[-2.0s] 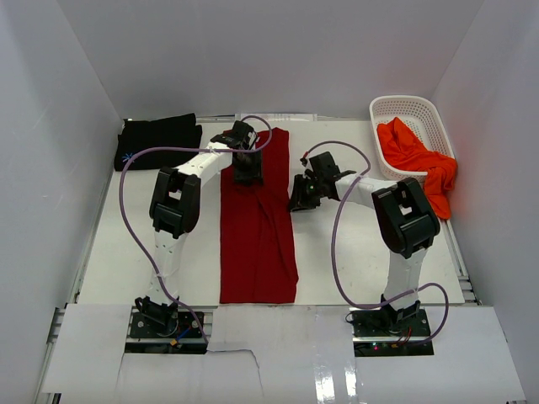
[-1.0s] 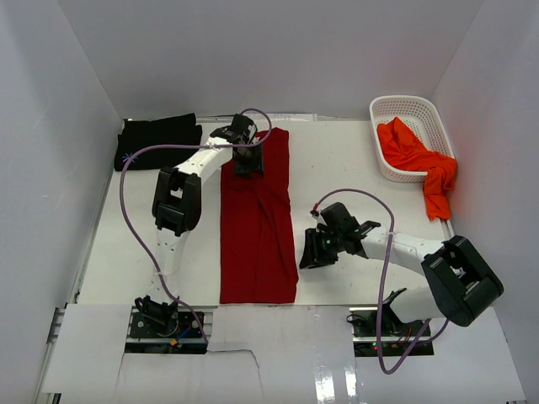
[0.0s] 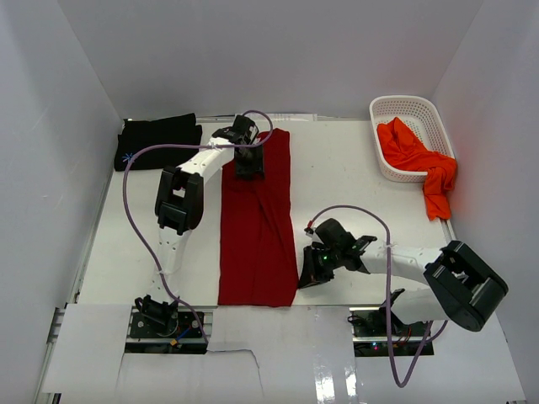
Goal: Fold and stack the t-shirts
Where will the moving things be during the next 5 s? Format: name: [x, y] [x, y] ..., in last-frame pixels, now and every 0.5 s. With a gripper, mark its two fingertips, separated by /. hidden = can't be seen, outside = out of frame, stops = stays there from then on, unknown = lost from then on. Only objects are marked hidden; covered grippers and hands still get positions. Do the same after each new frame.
robot's left gripper: [250, 179]/[264, 177] [252, 177]/[265, 175] [250, 174]/[263, 172] [248, 172]/[261, 170] [248, 172]/[261, 170] [247, 172]/[260, 169] [247, 171]/[259, 169] stops
robot's right gripper: [299, 286]/[299, 286] [299, 285]/[310, 284] [293, 288]/[303, 287] [291, 288]/[291, 288] [299, 290]/[300, 290] [287, 283]/[301, 277] [273, 282]/[281, 277] [260, 287]/[272, 281] [251, 283]/[262, 278] [256, 283]/[257, 283] [254, 291]/[254, 291]

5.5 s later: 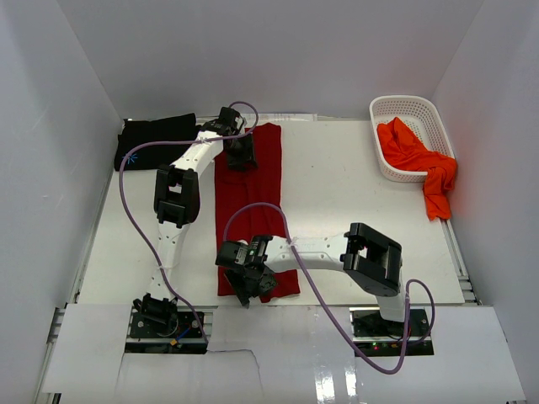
robot's left gripper: [243, 170]/[256, 167] [242, 170]/[255, 167] [252, 156]/[266, 153] [269, 163]/[282, 159] [269, 168]/[281, 164] [269, 168]/[281, 163] [268, 167]/[280, 162] [262, 162]/[275, 156] [203, 207]/[218, 198] [208, 261]/[219, 249] [209, 280]/[220, 267]
robot's right gripper: [247, 305]/[264, 295] [254, 258]/[275, 253] [295, 277]/[310, 275] [296, 283]/[307, 283] [288, 282]/[294, 282] [295, 287]/[295, 287] [288, 292]/[295, 294] [287, 288]/[297, 290] [288, 284]/[296, 285] stops

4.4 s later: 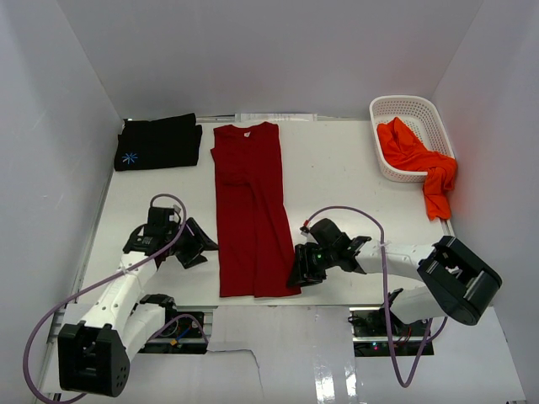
robot's left gripper: [207, 258]/[218, 247] [209, 278]/[220, 265] [222, 289]/[232, 276] [223, 292]/[232, 280] [220, 299]/[229, 287] [223, 300]/[229, 291] [223, 300]/[229, 292] [224, 294]/[224, 294] [225, 293]/[225, 293] [223, 284]/[223, 284] [225, 268]/[225, 268]
robot's right gripper: [288, 284]/[294, 285] [287, 283]/[294, 284] [286, 283]/[292, 284] [286, 283]/[292, 284] [286, 283]/[292, 284] [289, 285]/[295, 286] [292, 288]/[297, 288] [295, 290]/[297, 290] [299, 292]/[299, 292] [297, 286]/[297, 286] [291, 265]/[291, 265]

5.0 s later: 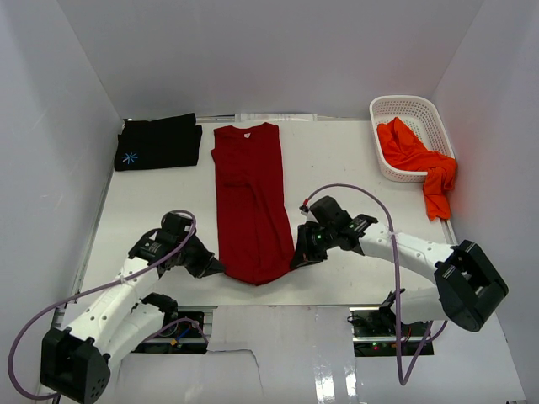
dark red t-shirt: [251, 205] [250, 192] [247, 186] [246, 181] [245, 178] [245, 176] stops
robot's left gripper: [225, 268]/[225, 268] [218, 244]/[218, 244] [215, 215]/[215, 215] [215, 197]/[215, 197] [212, 183]/[212, 183] [212, 177]/[212, 177] [214, 170]/[214, 170] [215, 166]/[215, 166] stops
robot's right gripper: [291, 265]/[291, 265] [289, 243]/[289, 243] [281, 221]/[281, 221] [276, 201]/[276, 201] [275, 186]/[275, 186] [274, 181]/[274, 181] [275, 175]/[275, 175] [276, 172]/[276, 172] [275, 171]/[275, 171] [270, 167]/[270, 167] [268, 167]/[271, 167]

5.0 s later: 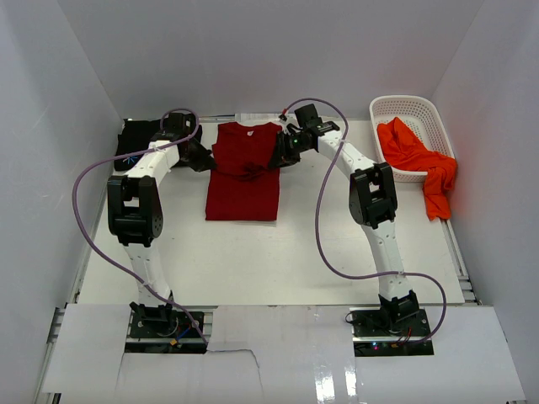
dark red t-shirt: [244, 173] [245, 173] [245, 173] [245, 173] [245, 173] [245, 173] [245, 173] [245, 173] [245, 173] [249, 174] [260, 200]
robot's left gripper: [215, 166]/[215, 165] [207, 157]/[220, 140] [198, 178]/[215, 162] [198, 207]/[217, 193] [202, 206]/[219, 193] [203, 226]/[219, 212] [202, 235]/[217, 220] [206, 225]/[218, 211] [212, 217]/[213, 216] [214, 216]/[214, 216] [231, 248]/[231, 248]
robot's right gripper: [268, 167]/[271, 167] [267, 159]/[277, 162] [280, 192]/[292, 195] [267, 208]/[278, 212] [267, 212]/[268, 212] [268, 212]/[268, 212] [268, 211]/[268, 211] [269, 211]/[269, 211] [269, 211]/[269, 211] [271, 214]/[271, 214] [288, 240]/[288, 240]

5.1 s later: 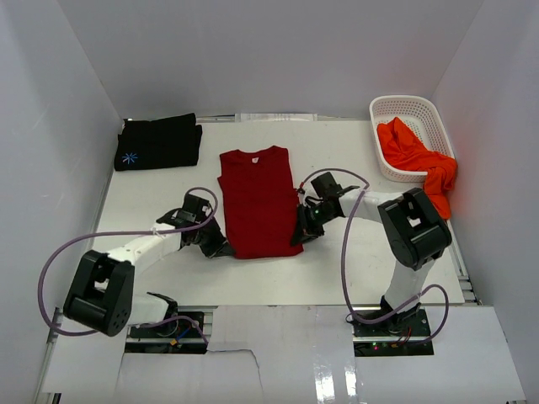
dark red t-shirt: [261, 204] [264, 219] [264, 220] [264, 220] [264, 220] [264, 221] [264, 223] [264, 222] [261, 210] [261, 202] [261, 197]
robot's left gripper: [234, 252]/[234, 252] [235, 272]/[235, 272] [235, 272]/[235, 272] [234, 273]/[234, 273] [234, 273]/[234, 273] [234, 274]/[234, 274] [235, 273]/[235, 273] [236, 271]/[236, 271] [230, 238]/[230, 238] [226, 196]/[226, 196] [227, 180]/[227, 180]
robot's right gripper: [291, 244]/[291, 244] [297, 267]/[308, 268] [298, 273]/[308, 276] [299, 269]/[307, 274] [299, 269]/[301, 270] [301, 273]/[301, 273] [303, 271]/[303, 271] [300, 260]/[300, 260] [292, 236]/[292, 236] [287, 199]/[287, 199] [287, 184]/[287, 184]

